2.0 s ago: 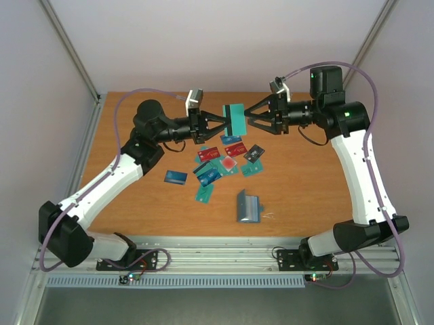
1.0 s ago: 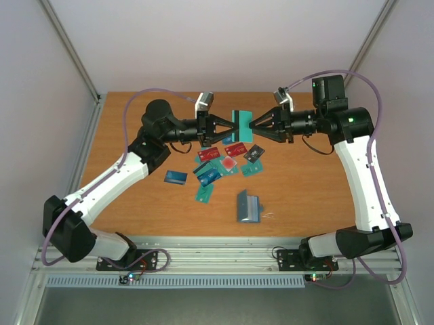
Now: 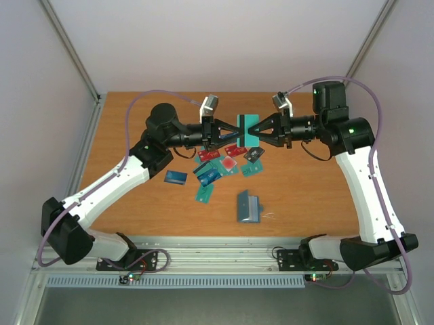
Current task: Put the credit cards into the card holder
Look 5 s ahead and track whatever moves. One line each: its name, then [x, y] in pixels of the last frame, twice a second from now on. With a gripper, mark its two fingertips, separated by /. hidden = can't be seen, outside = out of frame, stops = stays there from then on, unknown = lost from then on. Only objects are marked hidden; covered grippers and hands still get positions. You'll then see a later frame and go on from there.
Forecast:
teal card with black stripe: [248, 131] [248, 133] [246, 163] [236, 182] [226, 200] [224, 204] [224, 204] [223, 206] [224, 207] [227, 210] [228, 210]
robot's left gripper: [243, 132]/[243, 132] [243, 134]/[243, 134] [241, 159]/[241, 159] [227, 184]/[227, 184] [222, 201]/[222, 201] [224, 204]/[224, 204] [225, 203]/[225, 203] [223, 206]/[223, 206] [223, 207]/[223, 207] [225, 209]/[225, 209] [228, 209]/[228, 209]
robot's right gripper: [249, 133]/[250, 133] [249, 136]/[249, 136] [260, 179]/[271, 181] [259, 207]/[268, 210] [249, 204]/[257, 207] [245, 202]/[254, 204] [247, 215]/[257, 218] [243, 211]/[253, 213] [240, 207]/[250, 210] [237, 204]/[246, 207] [229, 198]/[236, 200]

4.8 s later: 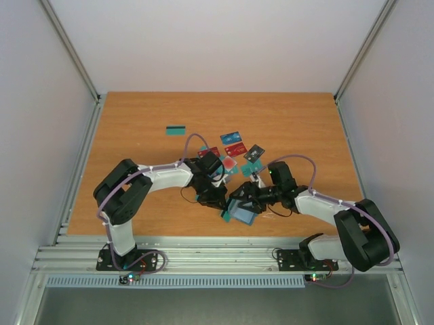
teal card with black stripe: [228, 210] [228, 211] [217, 212] [220, 208] [220, 208] [208, 210] [209, 209] [223, 210] [227, 207] [225, 214] [222, 216]
blue card holder: [243, 209] [241, 207] [241, 205] [242, 204] [240, 203] [233, 202] [226, 203] stops
robot's left gripper: [228, 209]/[228, 209] [227, 210]/[227, 210] [216, 211]/[216, 211] [217, 208]/[217, 208] [222, 205]/[222, 205] [206, 211]/[206, 211] [205, 209]/[205, 209] [222, 210]/[222, 210] [228, 208]/[228, 208] [222, 215]/[222, 215] [219, 218]/[219, 218]
robot's right gripper: [230, 201]/[238, 203] [225, 194]/[231, 196] [222, 195]/[229, 197] [223, 196]/[231, 197] [222, 191]/[229, 193] [215, 191]/[221, 194] [207, 193]/[213, 198] [205, 187]/[212, 194] [207, 187]/[220, 194] [205, 181]/[219, 187] [212, 180]/[228, 185]

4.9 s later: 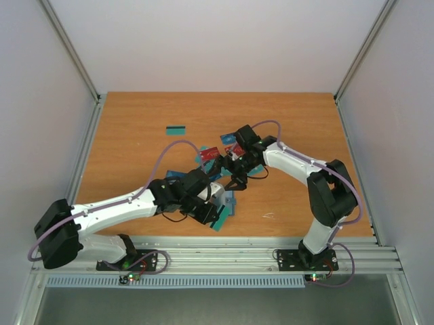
teal card with black stripe: [220, 218] [234, 200] hidden hidden hidden hidden hidden hidden hidden hidden [207, 197]
blue card holder: [223, 204] [223, 204] [223, 204] [223, 204] [223, 204] [221, 202] [221, 202] [219, 202] [216, 202] [212, 202] [211, 203]
robot's left gripper: [219, 219]/[219, 219] [233, 202]/[233, 202] [232, 195]/[232, 195] [234, 188]/[234, 188] [234, 188]/[234, 188] [233, 189]/[233, 189] [227, 187]/[227, 187] [215, 184]/[215, 184] [207, 191]/[207, 191] [206, 195]/[206, 195] [206, 197]/[206, 197]
robot's right gripper: [208, 180]/[224, 185] [243, 197]/[261, 201] [256, 210]/[271, 213] [243, 214]/[247, 215] [229, 210]/[230, 210] [227, 212]/[227, 212] [227, 211]/[227, 211] [227, 212]/[227, 212] [227, 211]/[227, 211] [227, 205]/[229, 205] [220, 201]/[223, 202]

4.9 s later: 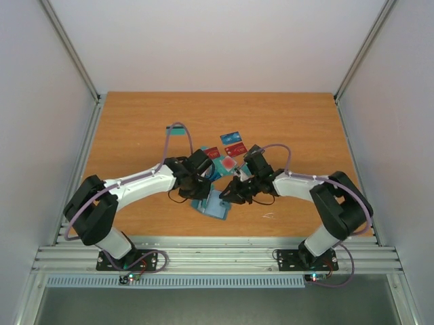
teal card with black stripe: [207, 196] [205, 198] [206, 199] [208, 199] [210, 201] [212, 202] [214, 203] [215, 204] [217, 204] [219, 205] [220, 206]
robot's left gripper: [206, 196]/[206, 196] [203, 199]/[203, 199] [204, 200]/[204, 200] [206, 198]/[206, 198] [209, 200]/[209, 200] [210, 201]/[210, 201] [213, 202]/[213, 202] [215, 203]/[215, 203] [216, 203]/[217, 203] [213, 206]/[219, 206] [215, 207]/[222, 209]
robot's right gripper: [220, 199]/[222, 199] [222, 205]/[224, 206] [225, 205]/[228, 205] [229, 205]/[233, 206] stops

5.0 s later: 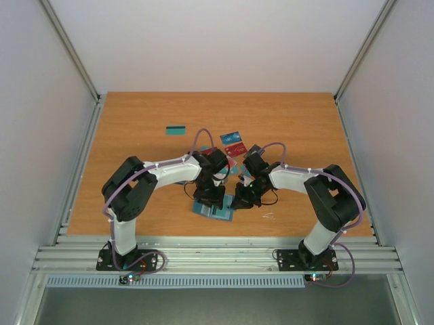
teal card with black stripe: [220, 206] [221, 205] [221, 205] [221, 205] [222, 205] [222, 205] [222, 205] [223, 206] [225, 206] [229, 207] [229, 209]
blue card holder: [214, 206] [215, 206] [216, 206] [216, 206] [216, 206] [215, 206] [215, 206] [217, 207] [221, 207] [226, 208] [230, 209]
robot's left gripper: [215, 207]/[223, 209] [211, 203]/[226, 207] [215, 204]/[218, 205] [215, 202]/[215, 202] [215, 203]/[215, 203] [215, 202]/[215, 202] [215, 202]/[215, 202] [216, 202]/[216, 202] [214, 197]/[215, 197] [209, 200]/[212, 201] [212, 205]/[213, 205]
robot's right gripper: [232, 208]/[233, 208] [233, 207]/[235, 207] [231, 202]/[233, 202] [229, 199]/[231, 199] [227, 197]/[231, 197] [224, 196]/[229, 196] [226, 197]/[231, 197] [225, 198]/[227, 198] [227, 198]/[227, 198] [233, 199]/[233, 199] [225, 200]/[232, 199]

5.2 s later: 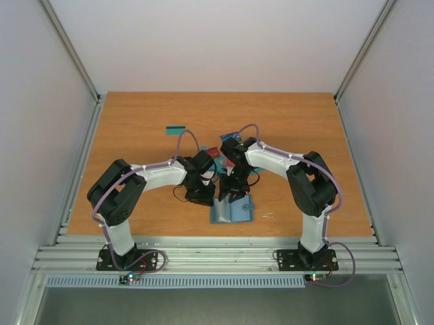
robot's left gripper: [212, 205]/[214, 205] [208, 198]/[210, 198] [197, 191]/[204, 192] [204, 181]/[205, 181] [206, 171]/[206, 171] [207, 175]/[207, 175] [208, 180]/[211, 180] [204, 172]/[207, 173] [194, 159]/[205, 159] [197, 157]/[207, 155] [199, 158]/[210, 156]
robot's right gripper: [220, 202]/[228, 201] [214, 202]/[222, 202] [212, 195]/[220, 195] [218, 182]/[226, 183] [214, 178]/[222, 180] [212, 180]/[218, 184] [211, 178]/[217, 181] [219, 178]/[226, 181] [218, 158]/[225, 159] [215, 148]/[220, 149] [214, 151]/[219, 152]

